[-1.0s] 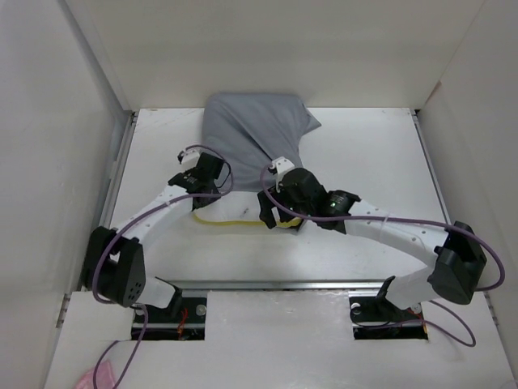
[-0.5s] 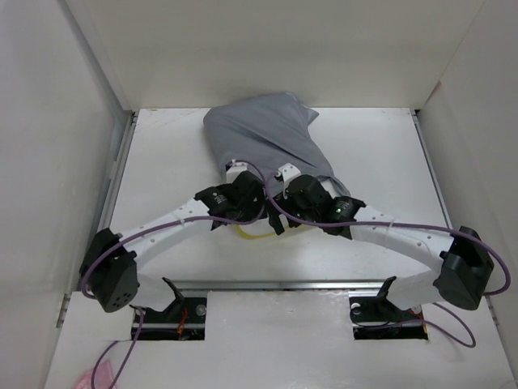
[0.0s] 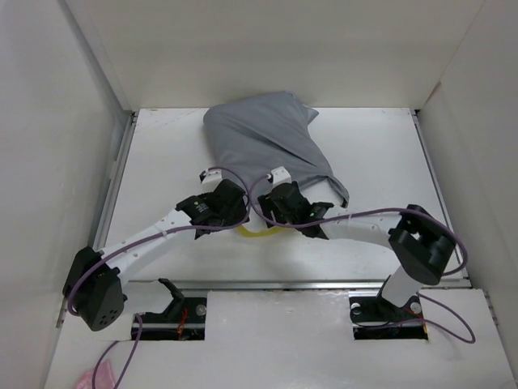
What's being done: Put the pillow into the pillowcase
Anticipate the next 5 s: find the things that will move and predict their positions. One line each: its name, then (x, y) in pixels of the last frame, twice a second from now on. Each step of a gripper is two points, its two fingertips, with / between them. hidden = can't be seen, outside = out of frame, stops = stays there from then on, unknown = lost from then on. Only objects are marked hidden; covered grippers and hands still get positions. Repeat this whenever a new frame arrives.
white pillow with yellow edge: (268, 167) (272, 160) (273, 160) (252, 153) (216, 160) hidden (193, 190) (193, 190) (203, 184) (242, 157) (283, 129)
gray pillowcase: (268, 147) (269, 146) (269, 145) (250, 147) (211, 161) (192, 180) (192, 190) (193, 192) (201, 185) (238, 160) (280, 132)
robot's left gripper: (212, 224)/(240, 216) (214, 224)/(241, 217) (243, 202)/(244, 202) (256, 201)/(258, 202) (270, 208)/(272, 209) (275, 211)/(297, 220) (249, 182)/(283, 185) (248, 180)/(262, 181) (255, 162)/(256, 162) (266, 79)/(268, 79) (261, 53)/(263, 54)
robot's right gripper: (267, 213)/(286, 204) (288, 193)/(288, 193) (293, 191)/(293, 191) (292, 152)/(292, 152) (262, 162)/(262, 162) (247, 169)/(262, 172) (288, 176)/(305, 183) (277, 199)/(291, 202) (268, 195)/(268, 195) (309, 114)/(309, 114) (325, 92)/(325, 92)

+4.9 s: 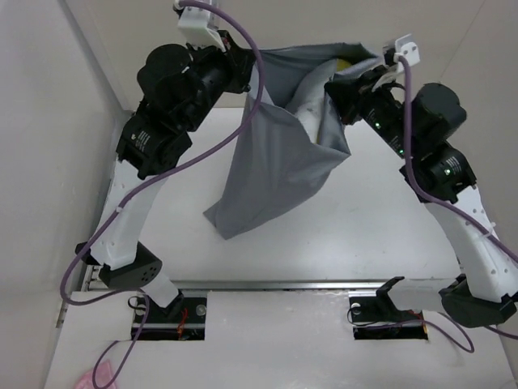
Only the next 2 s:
white pillow with yellow edge: (288, 132) (258, 115) hidden hidden hidden
gray pillowcase: (284, 135) (258, 119) (203, 133) (220, 222) (224, 215)
robot's left gripper: (251, 50)/(253, 50) (203, 23)/(205, 22) outside (297, 129)/(327, 142) (210, 161)/(242, 154)
robot's right gripper: (327, 81)/(327, 81) (288, 37)/(288, 37) (285, 63)/(285, 63) (336, 166)/(364, 167) (315, 175)/(341, 173)

